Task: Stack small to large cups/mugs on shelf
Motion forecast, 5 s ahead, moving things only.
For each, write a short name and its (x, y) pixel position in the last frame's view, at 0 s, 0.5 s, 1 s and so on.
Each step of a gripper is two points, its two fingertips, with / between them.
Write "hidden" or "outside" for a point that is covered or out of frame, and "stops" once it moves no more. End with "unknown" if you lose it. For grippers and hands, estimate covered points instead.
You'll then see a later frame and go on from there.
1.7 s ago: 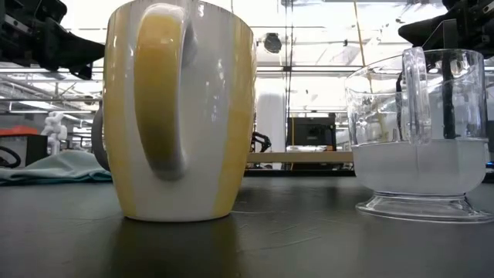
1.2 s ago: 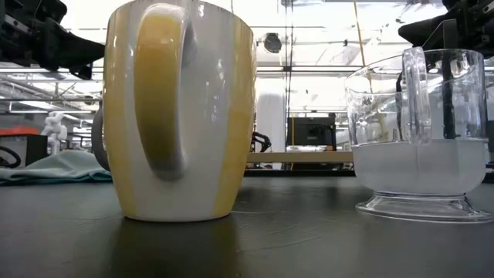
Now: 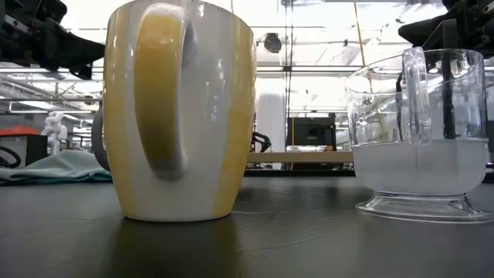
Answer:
left gripper: (113, 49)/(108, 53) (114, 43)/(109, 46) (111, 24)/(107, 28) (101, 1)/(98, 5) outside outside outside outside outside outside (176, 50)/(190, 62)

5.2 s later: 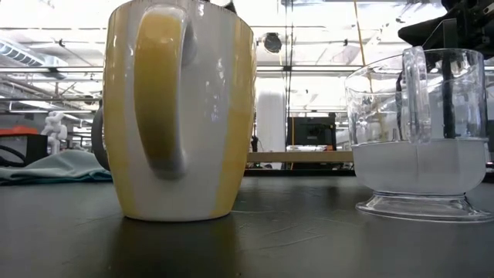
yellow and white striped mug: (179, 110) (179, 110) (158, 91) (159, 64) (168, 36) (176, 7) hidden hidden (214, 59) (218, 72) (213, 87)
left gripper: (176, 50)/(190, 62) (173, 55)/(180, 62) (155, 29)/(161, 35) outside outside outside outside outside (204, 42)/(208, 44) (213, 56)/(216, 58) (212, 71)/(215, 73)

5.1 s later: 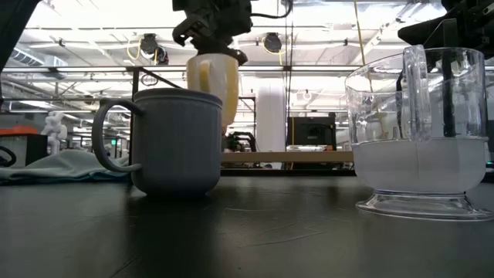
yellow and white striped mug: (212, 90) (216, 96) (211, 117) (211, 117) (211, 117) (213, 118) (216, 118) stops
left gripper: (211, 74)/(215, 76) (215, 77)/(218, 79) (209, 100)/(212, 102) (209, 100)/(214, 102) (209, 99)/(215, 101) outside outside outside outside outside outside

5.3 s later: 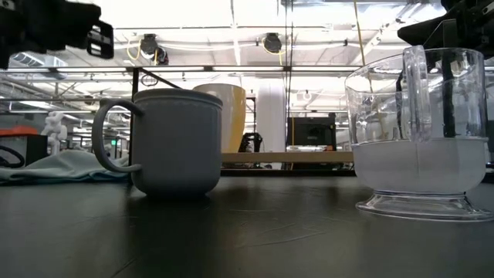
left gripper: (100, 11)/(93, 25) (109, 59)/(103, 63) stops
right gripper: (398, 32)/(402, 36) (398, 32)/(402, 36) (398, 32)/(402, 36) (398, 32)/(402, 36) (372, 21)/(378, 23) (347, 9)/(353, 11) (320, 2)/(325, 3) (285, 4)/(289, 7) (267, 0)/(271, 2) outside (231, 6)/(237, 9)

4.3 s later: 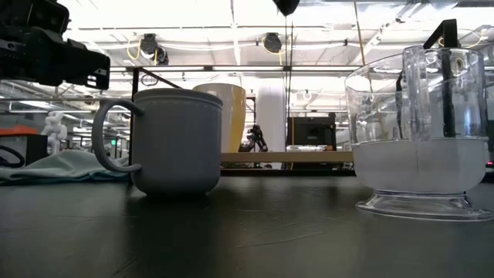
left gripper: (110, 61)/(103, 65) (110, 61)/(103, 65) (110, 62)/(103, 65) (110, 65)/(103, 69) (110, 66)/(103, 70) (105, 74)/(101, 76) (104, 79)/(100, 80) (103, 80)/(99, 82) (101, 84)/(98, 85) stops
right gripper: outside (238, 0)/(244, 3) (210, 25)/(216, 28) (186, 50)/(191, 55) (209, 76)/(213, 79) (211, 64)/(215, 74) (208, 65)/(221, 86) (211, 90)/(227, 110) (207, 105)/(224, 122) (204, 110)/(219, 126) (205, 117)/(215, 131)

